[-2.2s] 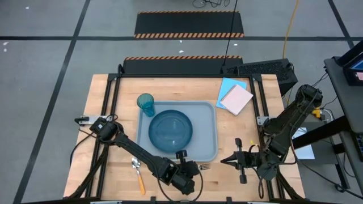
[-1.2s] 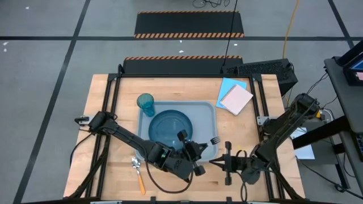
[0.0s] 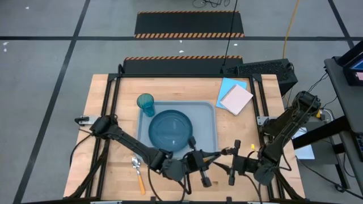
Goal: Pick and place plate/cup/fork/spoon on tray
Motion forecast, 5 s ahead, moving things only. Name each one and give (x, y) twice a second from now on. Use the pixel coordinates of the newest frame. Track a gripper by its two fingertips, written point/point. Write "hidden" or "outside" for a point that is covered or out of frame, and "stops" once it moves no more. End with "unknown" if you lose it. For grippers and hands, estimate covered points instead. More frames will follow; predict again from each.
fork with orange handle: (215, 156) (226, 165) (227, 167) (228, 173) (229, 178) (224, 179) (221, 178) (213, 167) (203, 155) (204, 151) (206, 145)
robot's left gripper: (220, 153)/(221, 154) (230, 165)/(230, 166) (233, 168)/(233, 169) (232, 169)/(232, 172) (227, 169)/(228, 180) (227, 174)/(227, 186) (226, 179)/(226, 181) (221, 170)/(221, 171) (209, 147)/(209, 147) (214, 147)/(214, 147) (216, 138)/(216, 138)
robot's right gripper: (213, 161)/(215, 152) (213, 170)/(213, 161) (213, 170)/(213, 162) (215, 168)/(215, 166) (220, 180)/(219, 178) (214, 186)/(213, 184) (214, 186)/(213, 184) (211, 175)/(210, 168) (216, 151)/(219, 143) (216, 151)/(219, 143) (211, 140)/(215, 134)

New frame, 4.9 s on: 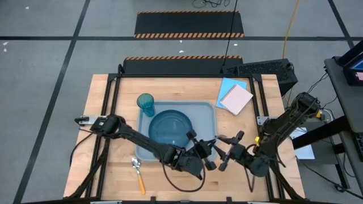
fork with orange handle: (206, 145) (205, 145) (205, 144) (202, 139) (201, 131) (200, 131) (199, 134) (201, 131) stops
robot's left gripper: (215, 139)/(216, 140) (215, 135)/(215, 136) (213, 138)/(216, 143) (193, 145)/(196, 154) (179, 144)/(182, 150) (181, 137)/(183, 144) (185, 132)/(187, 138) (189, 136)/(191, 142) (189, 138)/(191, 145) (189, 142)/(191, 149) (187, 148)/(188, 156)
robot's right gripper: (212, 142)/(216, 136) (212, 134)/(213, 133) (212, 135)/(212, 135) (208, 133)/(208, 133) (200, 124)/(200, 123) (199, 125)/(199, 125) (197, 129)/(197, 129) (199, 125)/(199, 125) (199, 125)/(199, 125) (198, 125)/(200, 124) (202, 135)/(205, 134)

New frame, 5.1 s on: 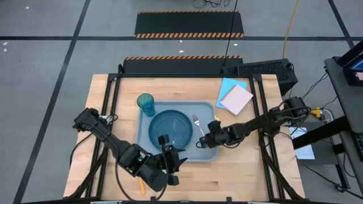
robot's left gripper: (186, 150)/(188, 157) (187, 152)/(189, 160) (187, 152)/(189, 160) (184, 160)/(185, 167) (180, 166)/(181, 172) (184, 168)/(185, 174) (185, 163)/(186, 169) (189, 163)/(190, 168) (180, 165)/(181, 171) (177, 164)/(178, 170) (179, 163)/(180, 168)
robot's right gripper: (204, 137)/(207, 136) (206, 139)/(209, 138) (202, 142)/(204, 141) (201, 146)/(204, 145) (201, 146)/(203, 145) (200, 147)/(202, 146) (198, 148)/(200, 147) (198, 147)/(200, 146) (196, 140)/(198, 138) (197, 135)/(199, 134) (200, 131)/(202, 130)

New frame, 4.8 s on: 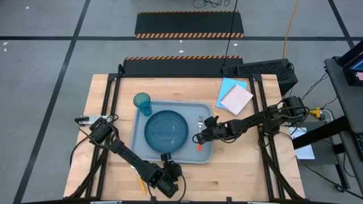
robot's left gripper: (178, 165)/(180, 171) (181, 161)/(183, 167) (185, 159)/(186, 164) (185, 162)/(186, 168) (170, 157)/(171, 163) (174, 160)/(175, 166) (175, 160)/(176, 166) (171, 169)/(172, 175) (151, 182)/(152, 188) (141, 183)/(138, 189) (141, 175)/(137, 180)
robot's right gripper: (200, 133)/(202, 132) (200, 130)/(202, 129) (197, 129)/(199, 128) (195, 133)/(197, 132) (196, 135)/(198, 134) (194, 135)/(196, 134) (192, 135)/(194, 134) (191, 145)/(193, 143) (201, 172)/(201, 168) (210, 183)/(209, 180) (209, 182)/(208, 178)

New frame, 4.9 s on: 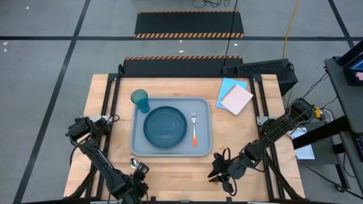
spoon with yellow-orange handle: (139, 175) (139, 175) (139, 175) (147, 173) (160, 169) (175, 162) (178, 161) (178, 161) (178, 161) (184, 161) (197, 162)
robot's left gripper: (143, 177)/(139, 182) (141, 171)/(136, 175) (142, 171)/(140, 174) (145, 172)/(144, 173) (160, 167)/(159, 168) (179, 160)/(179, 162) (181, 160)/(181, 162) (181, 160)/(181, 162) (181, 161)/(181, 162) (182, 157)/(182, 164) (179, 158)/(179, 166)
robot's right gripper: (209, 181)/(208, 178) (209, 182)/(208, 178) (209, 182)/(208, 178) (209, 182)/(208, 178) (198, 166)/(198, 163) (191, 169)/(192, 162) (189, 168)/(191, 158) (189, 164)/(190, 159) (189, 164)/(190, 161) (193, 163)/(193, 161) (205, 166)/(206, 163)

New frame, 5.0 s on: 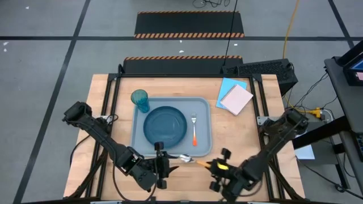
spoon with yellow-orange handle: (197, 162) (214, 145) (216, 133) (213, 125) (206, 125) (206, 125) (207, 126) (204, 127) (201, 127) stops
robot's right gripper: (205, 166)/(206, 163) (221, 151)/(223, 149) (227, 136)/(229, 135) (216, 132)/(218, 130) (208, 128)/(210, 127) (208, 129)/(210, 128) (209, 131)/(211, 130) (207, 133)/(211, 131) (201, 136)/(205, 133) (192, 137)/(194, 135) (194, 137)/(197, 136)

